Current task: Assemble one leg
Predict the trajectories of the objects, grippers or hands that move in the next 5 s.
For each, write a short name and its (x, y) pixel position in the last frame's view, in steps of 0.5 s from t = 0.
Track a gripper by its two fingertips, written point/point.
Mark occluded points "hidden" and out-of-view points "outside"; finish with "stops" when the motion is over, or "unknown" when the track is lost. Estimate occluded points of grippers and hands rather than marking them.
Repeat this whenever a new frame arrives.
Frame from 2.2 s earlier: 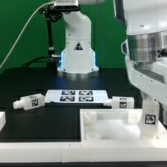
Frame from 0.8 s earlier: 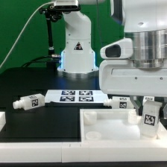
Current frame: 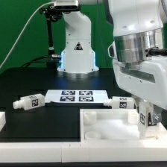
gripper: (145, 115)/(153, 119) (138, 114)/outside (136, 117)/outside (143, 117)/(159, 117) (141, 116)/(153, 119) (144, 115)/(150, 119) (138, 111)/(166, 116) (138, 113)/outside (144, 114)/(159, 115) (149, 113)/(159, 117) (153, 113)/(158, 117)

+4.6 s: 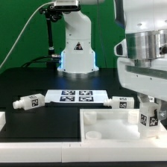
gripper: (150, 113)/(159, 117) (153, 113)/(158, 117) (148, 111)/outside (142, 113)/outside (135, 115)/outside (139, 114)/(163, 109) (145, 113)/(157, 111) (144, 113)/(159, 114) (141, 112)/(153, 115) (143, 111)/(151, 114) (139, 110)/outside

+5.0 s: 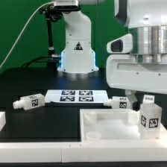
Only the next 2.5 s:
white table leg with marker tags: (150, 122) (150, 122) (150, 122) (148, 122) (139, 122) (139, 122)
white square tabletop: (120, 127) (120, 127) (120, 127) (120, 127) (112, 125) (112, 125)
gripper: (139, 110)/outside (139, 112)/outside (142, 114)/(162, 116) (144, 113)/(160, 117) (152, 115)/(155, 121) (153, 112)/(157, 123)

